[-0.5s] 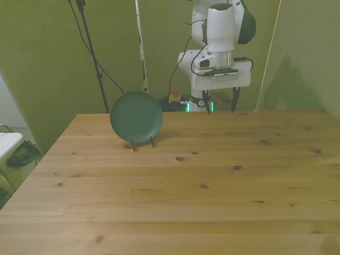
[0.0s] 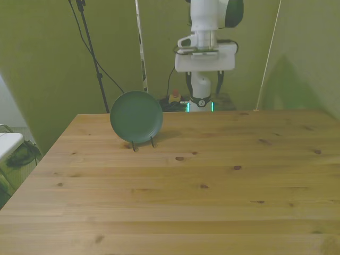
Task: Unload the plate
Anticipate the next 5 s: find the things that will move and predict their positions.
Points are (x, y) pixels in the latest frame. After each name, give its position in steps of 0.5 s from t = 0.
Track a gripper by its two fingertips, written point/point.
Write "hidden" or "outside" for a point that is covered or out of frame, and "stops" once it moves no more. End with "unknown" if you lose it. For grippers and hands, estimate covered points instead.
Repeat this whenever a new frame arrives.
green plate: (137, 117) (137, 117) (137, 117) (137, 117) (137, 117) (137, 117) (136, 117) (135, 116) (135, 113) (136, 111) (156, 126)
gripper: (192, 93)/(214, 93) (154, 73)/(174, 76) (147, 72)/(166, 76) (134, 77)/(149, 86) (125, 81)/(138, 93) (123, 85)/(136, 97) (122, 88)/(132, 99) (120, 92)/(126, 99) (120, 96)/(121, 97) (116, 86)/(116, 86) (150, 103)/(150, 103)

